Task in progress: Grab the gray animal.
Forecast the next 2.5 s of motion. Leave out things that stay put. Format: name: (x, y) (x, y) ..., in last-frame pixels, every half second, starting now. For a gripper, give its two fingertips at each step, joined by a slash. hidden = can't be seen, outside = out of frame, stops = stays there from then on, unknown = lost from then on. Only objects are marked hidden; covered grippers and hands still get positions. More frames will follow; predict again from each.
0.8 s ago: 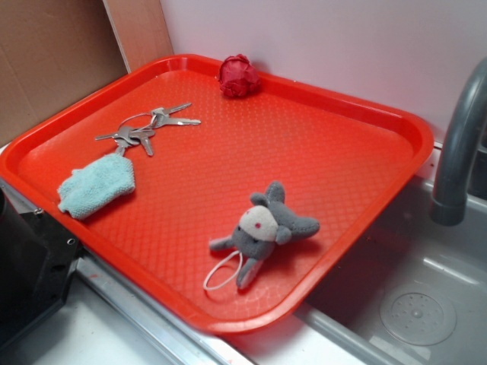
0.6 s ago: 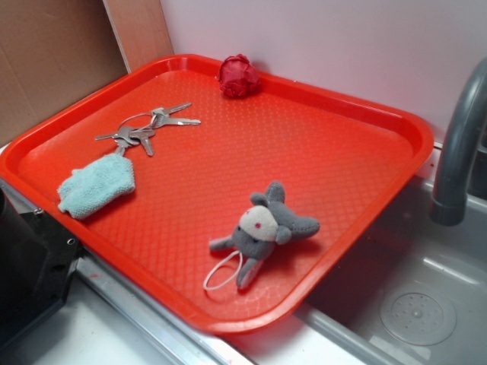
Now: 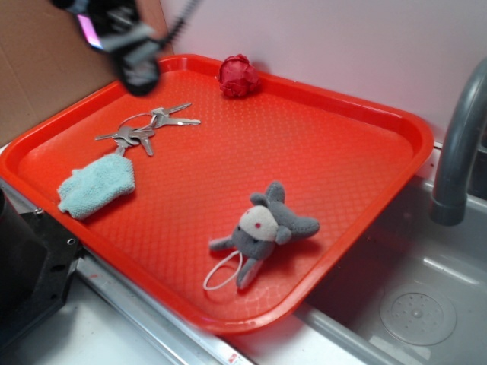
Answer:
gray plush animal: (264, 230) (264, 230) (264, 230) (263, 230) (258, 213) (193, 119)
robot's right gripper: (117, 30)/(148, 55) (217, 95)/(250, 130) (227, 115)/(259, 153) (254, 185)/(282, 226) (268, 211)/(295, 246) (210, 115)/(233, 133)

